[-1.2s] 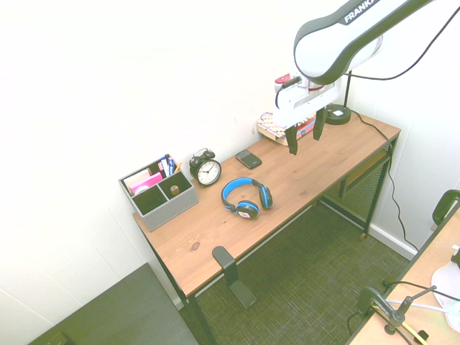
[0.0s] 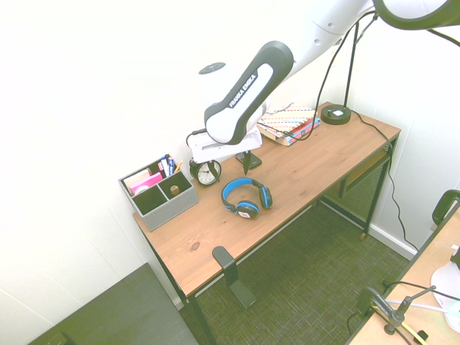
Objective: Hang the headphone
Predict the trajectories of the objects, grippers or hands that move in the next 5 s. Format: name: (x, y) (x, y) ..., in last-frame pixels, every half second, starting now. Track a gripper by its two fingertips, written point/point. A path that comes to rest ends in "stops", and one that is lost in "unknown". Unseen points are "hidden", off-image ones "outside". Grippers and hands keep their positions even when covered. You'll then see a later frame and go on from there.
blue and black headphones: (247, 198) (247, 198) (246, 198) (244, 198) (242, 192) (239, 202) (240, 244) (257, 278) (262, 286) (268, 294) (270, 299)
robot gripper: (218, 180)/(246, 175) (213, 193)/(240, 187) (211, 199)/(230, 194) (217, 200)/(224, 197) (214, 194)/(219, 192) (209, 207)/(213, 206) (208, 259)/(212, 255) (224, 292)/(228, 288) (231, 301)/(235, 297) (238, 309)/(242, 305) (240, 316)/(247, 309)

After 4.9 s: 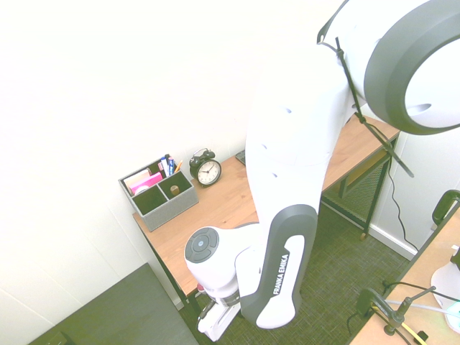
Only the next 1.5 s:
blue and black headphones: (272, 300) (267, 296) hidden (242, 301)
robot gripper: (243, 316)/(247, 311) (233, 318)/(247, 303) (226, 311)/(244, 287) (221, 271)/(238, 247)

